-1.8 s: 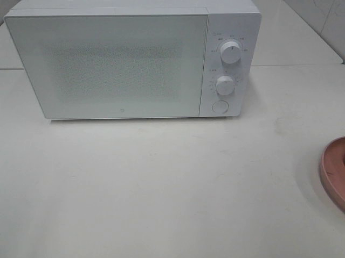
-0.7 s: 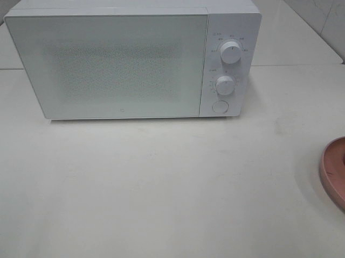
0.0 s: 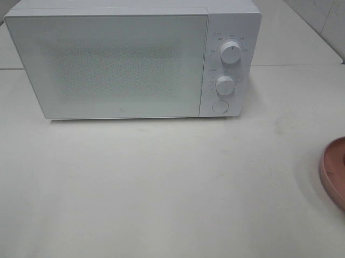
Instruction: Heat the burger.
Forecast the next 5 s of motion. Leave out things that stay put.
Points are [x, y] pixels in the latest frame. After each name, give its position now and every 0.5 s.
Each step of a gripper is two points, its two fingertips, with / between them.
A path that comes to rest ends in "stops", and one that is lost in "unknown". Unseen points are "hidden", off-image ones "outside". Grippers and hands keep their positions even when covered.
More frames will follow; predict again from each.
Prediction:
black robot gripper: outside [329, 86]/[333, 86] [308, 88]/[314, 88] [287, 77]/[293, 77] [266, 66]/[272, 66] [238, 94]/[243, 94] [232, 104]/[237, 105] [242, 108]/[245, 111] [244, 113]/[245, 117] [243, 121]/[243, 126] [234, 123]/[234, 127]

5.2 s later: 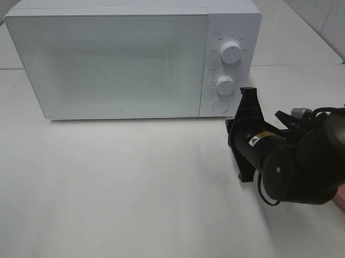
white microwave door: [112, 67] [112, 67] [112, 67] [112, 67] [112, 67] [112, 67] [100, 86] [82, 108] [75, 114] stops
black robot gripper: [229, 121]/[229, 125] [222, 112]/[222, 116] [221, 108]/[221, 112] [220, 106]/[220, 110] [218, 105]/[218, 108] [217, 104]/[217, 107] [217, 103]/[217, 107] [218, 103]/[218, 107] [218, 103]/[218, 107] [225, 111]/[225, 117] [232, 125]/[237, 131]

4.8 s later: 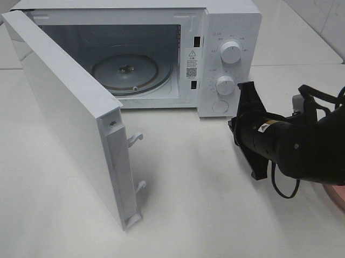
black robot gripper: [231, 119]/[232, 126] [233, 133]/[243, 139] [235, 146]/[254, 151] [258, 150]/[279, 152] [286, 152]/[309, 149] [311, 155]/[334, 149] [322, 163]/[341, 156] [329, 168]/[344, 160] [321, 187]/[344, 176] [318, 202]/[344, 188] [317, 207]/[343, 191]

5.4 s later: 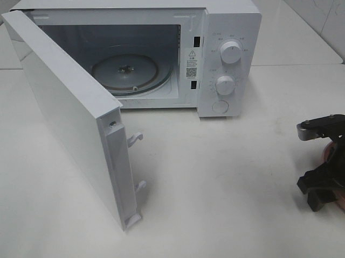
pink plate: [344, 175] [344, 175] [344, 174] hidden hidden hidden hidden [344, 159] [330, 153] [311, 146] [292, 137]
burger with lettuce: hidden hidden hidden hidden hidden hidden hidden hidden [322, 128] [307, 118] [286, 104]
black robot gripper: [315, 211]/[342, 194] [331, 205]/[339, 197] [333, 204]/[340, 197] [344, 198]/[344, 192] [344, 190]/[344, 184] [344, 188]/[344, 182] [344, 191]/[344, 185] [342, 196]/[344, 188] [326, 186]/[327, 178] [313, 176]/[314, 168] [302, 167]/[303, 159]

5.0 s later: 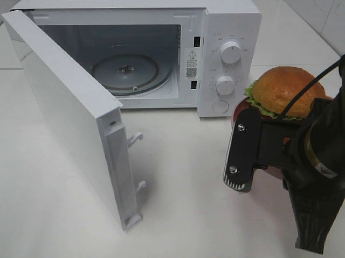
pink plate: [292, 137] [264, 127] [238, 123] [232, 120] [220, 112] [206, 105] [188, 98] [166, 89] [151, 86] [139, 85] [128, 79]
burger with lettuce: [286, 104] [249, 102] [218, 100] [208, 101] [198, 92] [186, 85] [169, 80] [150, 71] [135, 70] [121, 71] [110, 67]
black robot gripper: [302, 167]/[303, 159] [285, 156]/[286, 148] [273, 149]/[274, 141] [272, 144]/[274, 136] [263, 132]/[265, 125] [251, 122]/[253, 114] [230, 114]/[232, 106] [206, 103]/[208, 96] [188, 100]/[190, 93] [171, 98]/[173, 91] [155, 92]/[157, 86]

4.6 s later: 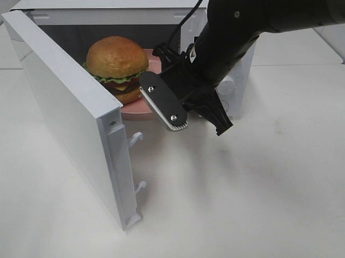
pink plate: [134, 84] [127, 78] [120, 75] [118, 69] [117, 65] [117, 63] [119, 70] [119, 67] stops
burger with lettuce: [116, 70] [108, 66] [103, 60] [100, 58] [99, 54] [98, 52] [101, 55] [103, 53] stops
black robot gripper: [164, 96]/[167, 89] [152, 91]/[154, 85] [140, 87]/[142, 81] [136, 83]/[137, 77] [133, 80]/[134, 74] [129, 78]/[130, 73] [128, 86]/[129, 80] [127, 85]/[128, 76] [127, 88]/[128, 74] [128, 92]/[128, 73] [142, 98]/[140, 71]

